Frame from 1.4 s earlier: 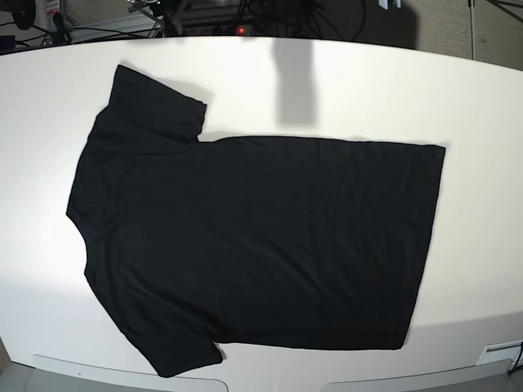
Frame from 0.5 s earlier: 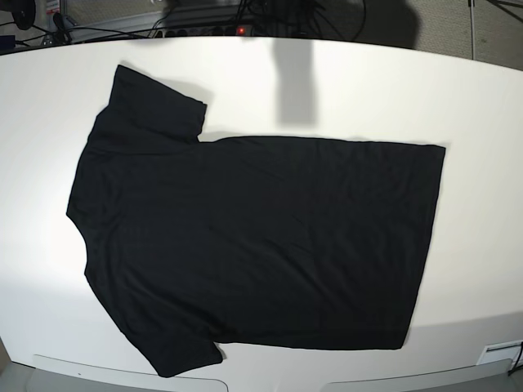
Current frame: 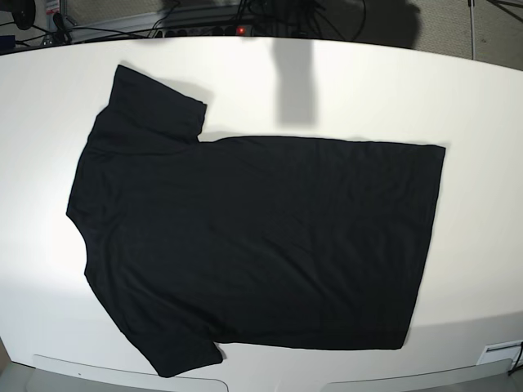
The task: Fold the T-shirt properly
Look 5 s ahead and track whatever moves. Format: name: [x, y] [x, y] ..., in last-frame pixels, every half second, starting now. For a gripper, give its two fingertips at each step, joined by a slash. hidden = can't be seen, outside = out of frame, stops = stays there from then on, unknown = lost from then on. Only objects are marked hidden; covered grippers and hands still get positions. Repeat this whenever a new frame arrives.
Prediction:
robot's left gripper: outside [412, 51]/[405, 47] [400, 109]/[391, 98] [404, 125]/[399, 109] [417, 127]/[414, 112] [412, 146]/[410, 131] [415, 138]/[414, 137] [402, 136]/[401, 135] stops
robot's right gripper: outside [122, 38]/[112, 44] [116, 76]/[107, 83] [115, 74]/[107, 80] [116, 75]/[107, 81] [115, 71]/[106, 77] [116, 73]/[107, 79] [120, 84]/[98, 108] [105, 81]/[95, 108] [124, 87]/[118, 114] [132, 91]/[129, 109]

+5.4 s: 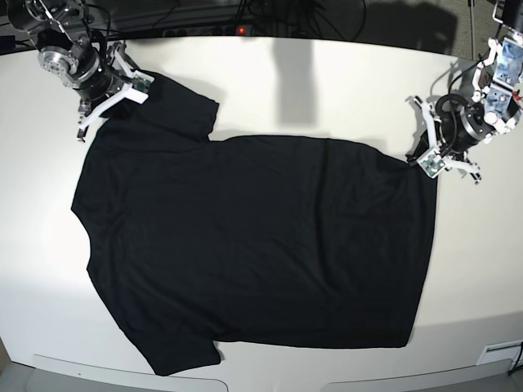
black T-shirt: [247, 232] [246, 224] [249, 200] [252, 177] [252, 202] [253, 209] stops
robot's left gripper: [400, 135]/[399, 134] [381, 111]/[380, 110] [414, 78]/[413, 77] [435, 96]/[434, 95] [421, 147]/[420, 146] [414, 169]/[413, 168] [415, 181]/[414, 180] [429, 190]/[414, 183] [438, 231]/[421, 224] [422, 198]/[421, 198] [415, 167]/[415, 167]
robot's right gripper: [135, 94]/[134, 99] [135, 94]/[134, 94] [124, 40]/[124, 41] [99, 79]/[98, 80] [101, 138]/[100, 139] [91, 166]/[90, 166] [106, 171]/[105, 172] [110, 173]/[95, 185] [94, 196]/[77, 207] [125, 194]/[125, 194] [136, 163]/[136, 163]

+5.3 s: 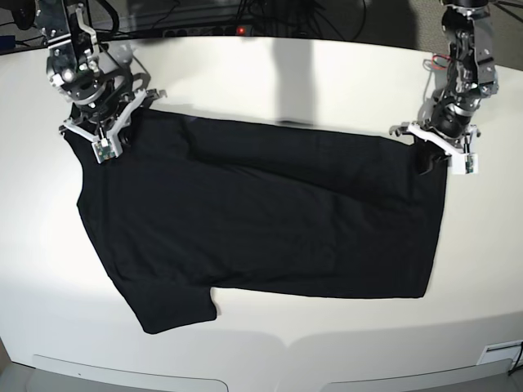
black T-shirt: [250, 209] [252, 184] [262, 166] [263, 153] [257, 149] stops
robot's left gripper: [401, 163]/[401, 163] [417, 117]/[416, 117] [442, 85]/[442, 85] [438, 77]/[438, 77] [434, 93]/[434, 93] [454, 175]/[432, 166] [457, 223]/[441, 223] [442, 224]/[425, 224] [428, 215]/[418, 216] [422, 219]/[421, 219] [413, 224]/[413, 224]
robot's right gripper: [137, 145]/[137, 145] [144, 98]/[144, 98] [162, 89]/[162, 89] [129, 78]/[129, 78] [130, 102]/[130, 102] [142, 134]/[119, 144] [139, 174]/[111, 185] [132, 198]/[104, 208] [131, 210]/[102, 220] [134, 235]/[108, 244] [128, 283]/[108, 286]

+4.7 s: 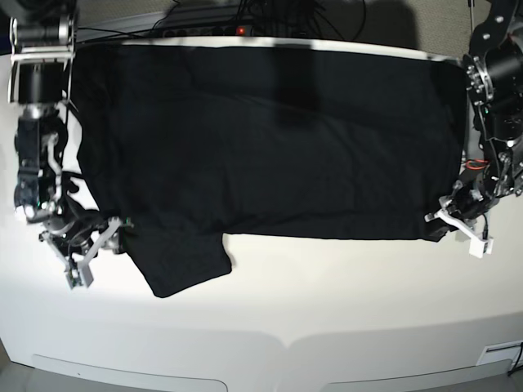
black T-shirt: [257, 149] [257, 149] [257, 149] [255, 151] [252, 154] [246, 154] [242, 146] [259, 134] [266, 122] [269, 110] [270, 108]
robot's left gripper: [419, 220]/[418, 220] [412, 225]/[412, 225] [412, 225]/[412, 225] [412, 225]/[412, 225] [412, 232]/[412, 232] [416, 218]/[415, 218] [422, 202]/[421, 202] [431, 201]/[431, 201] [441, 176]/[441, 175] [448, 151]/[447, 151] [448, 138]/[447, 138]
robot's right gripper: [128, 259]/[104, 265] [133, 276]/[113, 278] [143, 256]/[123, 260] [139, 249]/[138, 250] [133, 267]/[131, 267] [117, 264]/[116, 264] [132, 247]/[131, 248] [107, 216]/[106, 217] [95, 170]/[93, 171] [97, 145]/[96, 146] [104, 125]/[103, 125]

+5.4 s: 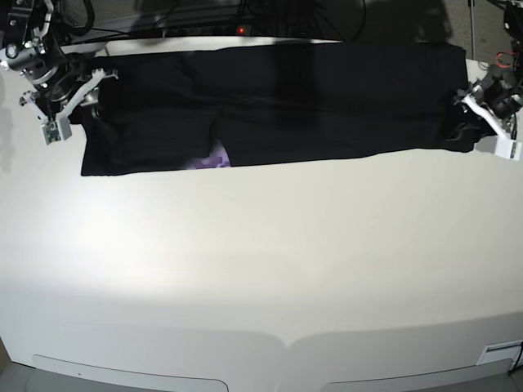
black T-shirt: [271, 106] [274, 106] [274, 106] [278, 108] [285, 111] [293, 118] [262, 117] [248, 117] stops
robot's left gripper: [459, 138]/[441, 133] [485, 145]/[472, 143] [470, 121]/[458, 123] [451, 113]/[442, 114] [467, 133]/[465, 133] [458, 156]/[457, 156] [348, 143]/[347, 142] [291, 142]/[288, 142] [267, 157]/[248, 147] [304, 138]/[287, 122] [345, 135]/[325, 120]
robot's right gripper: [106, 127]/[85, 134] [102, 168]/[81, 174] [103, 170]/[82, 176] [101, 184]/[79, 190] [101, 184]/[79, 190] [105, 188]/[84, 193] [106, 188]/[85, 194] [106, 188]/[85, 193] [106, 188]/[85, 193] [107, 180]/[86, 185] [108, 153]/[89, 160]

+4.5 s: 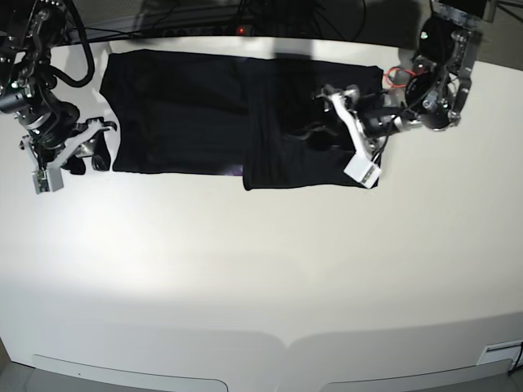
robot's left gripper: [304, 138]/[287, 122] [345, 135]/[325, 120] stops
robot's right gripper: [107, 180]/[86, 185] [108, 153]/[89, 160] [104, 142]/[88, 145] [132, 131]/[118, 132] [158, 117]/[146, 119] [135, 108]/[122, 111] [151, 110]/[140, 112] [134, 122]/[125, 124] [131, 116]/[120, 118] [152, 110]/[139, 111] [154, 110]/[152, 111]

